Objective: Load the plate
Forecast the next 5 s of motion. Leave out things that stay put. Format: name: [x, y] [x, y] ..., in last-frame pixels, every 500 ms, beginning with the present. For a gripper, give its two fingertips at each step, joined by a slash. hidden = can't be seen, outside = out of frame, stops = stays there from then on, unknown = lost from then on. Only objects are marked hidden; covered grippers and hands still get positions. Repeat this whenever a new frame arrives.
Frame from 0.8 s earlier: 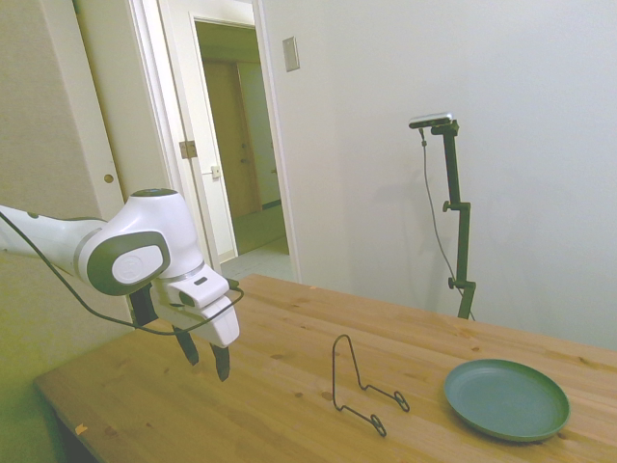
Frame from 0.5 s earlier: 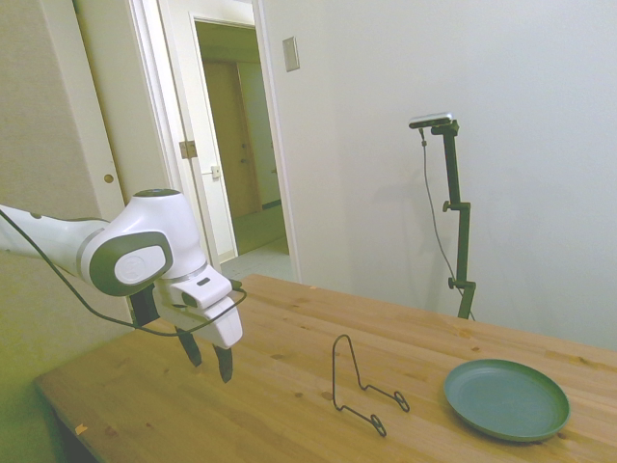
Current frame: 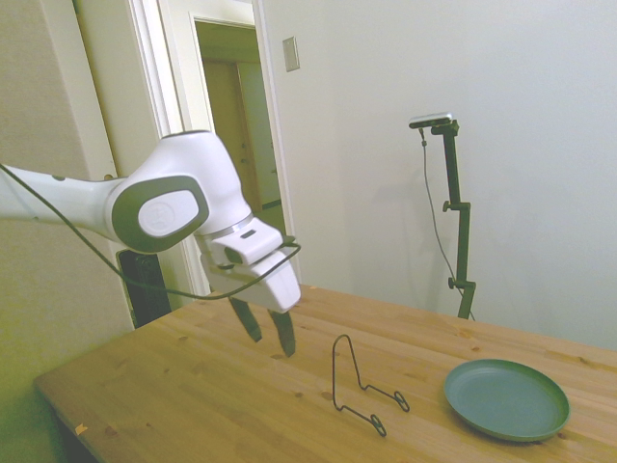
green plate: [507, 400] [507, 400] [507, 400] [507, 400] [507, 400] [507, 400] [507, 400] [507, 400] [515, 405] [522, 410] [511, 394]
gripper: [301, 345]/[271, 332] [397, 334]/[362, 322] [428, 327]/[393, 320] [431, 346]/[398, 338] [462, 362]/[429, 356] [479, 364]/[446, 360] [481, 374]/[447, 371] [485, 382]/[450, 378] [479, 382]/[459, 380] [471, 384]/[466, 384] [462, 366]/[462, 366]

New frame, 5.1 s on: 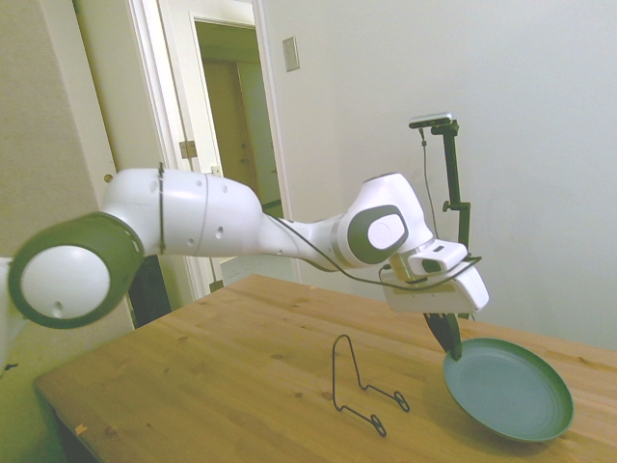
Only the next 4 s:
green plate: [508, 390] [451, 357] [414, 364] [398, 360] [374, 347] [360, 347] [352, 355] [349, 358] [345, 366]
gripper: [456, 355]/[456, 355] [406, 320]/[406, 320] [371, 330]/[371, 330] [349, 320]/[349, 320] [334, 314]/[333, 314] [319, 318]/[319, 318] [313, 325]/[313, 325] [310, 327]/[310, 327] [309, 331]/[309, 331]

